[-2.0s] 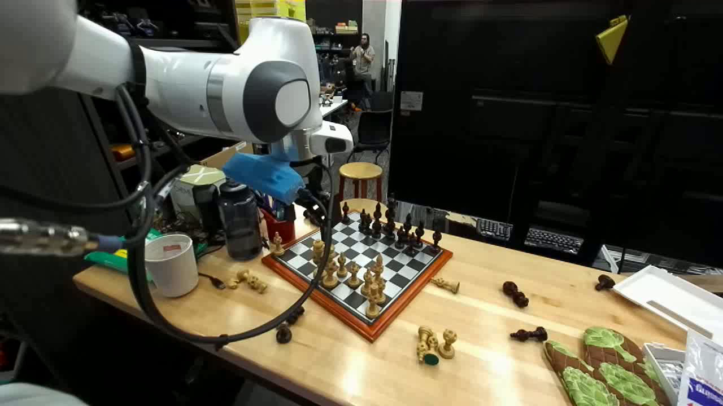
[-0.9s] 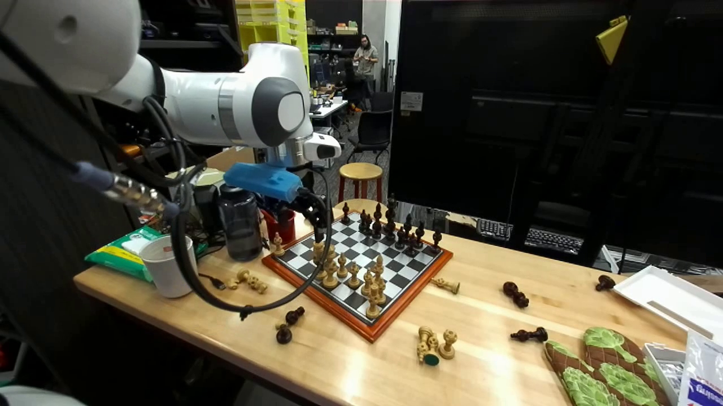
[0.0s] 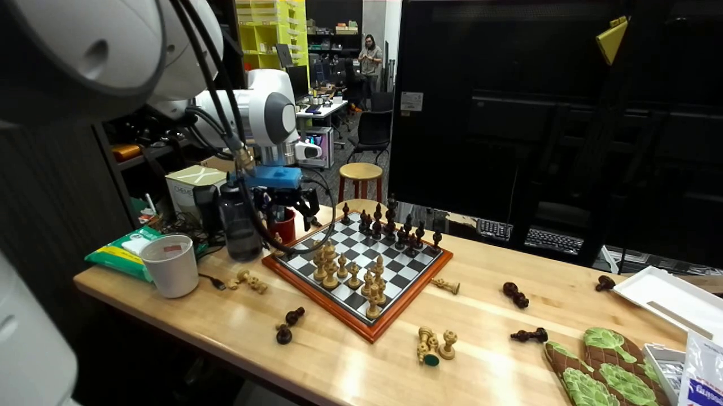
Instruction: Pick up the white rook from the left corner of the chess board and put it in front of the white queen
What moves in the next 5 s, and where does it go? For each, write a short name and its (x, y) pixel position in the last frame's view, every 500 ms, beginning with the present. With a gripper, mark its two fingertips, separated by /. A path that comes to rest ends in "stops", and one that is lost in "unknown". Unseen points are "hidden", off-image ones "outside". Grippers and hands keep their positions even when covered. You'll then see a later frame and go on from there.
white wooden rook: (278, 245) (278, 245) (278, 245) (278, 245) (278, 245) (279, 245) (284, 245) (293, 240) (314, 232) (327, 228) (328, 233)
gripper: (307, 230)/(274, 227) (303, 229)/(270, 225) (300, 232)/(267, 228) (300, 239)/(267, 234) (300, 242)/(267, 238) (292, 247)/(275, 244) (288, 247)/(280, 246) (297, 241)/(288, 240) (318, 226)/(310, 226) (331, 230)/(323, 229) (337, 236)/(329, 235)

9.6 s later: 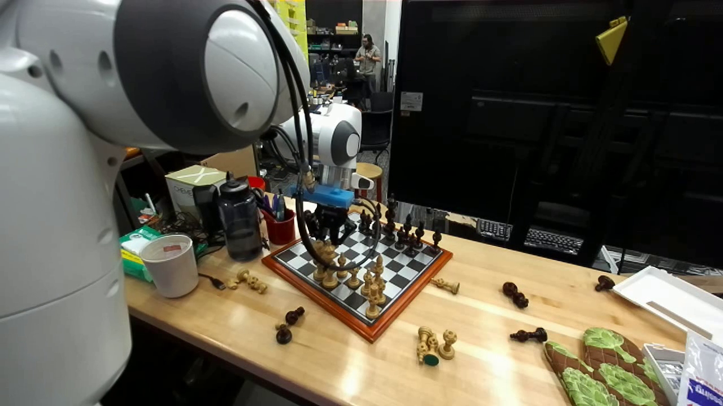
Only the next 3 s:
gripper: (330, 258)/(322, 256) (331, 257)/(323, 255) (338, 258)/(317, 252) (343, 256)/(312, 247) (343, 254)/(312, 245) (346, 241)/(314, 233) (352, 216)/(321, 209)

